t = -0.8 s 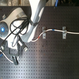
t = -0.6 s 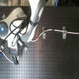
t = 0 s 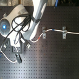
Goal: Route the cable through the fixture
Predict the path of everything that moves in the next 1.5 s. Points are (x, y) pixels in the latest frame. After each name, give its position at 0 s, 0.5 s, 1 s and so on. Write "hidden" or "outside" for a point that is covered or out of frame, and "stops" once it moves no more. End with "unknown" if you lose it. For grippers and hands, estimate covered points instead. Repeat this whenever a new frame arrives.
white cable with colored marks: (34, 42) (34, 41) (34, 40) (33, 40)

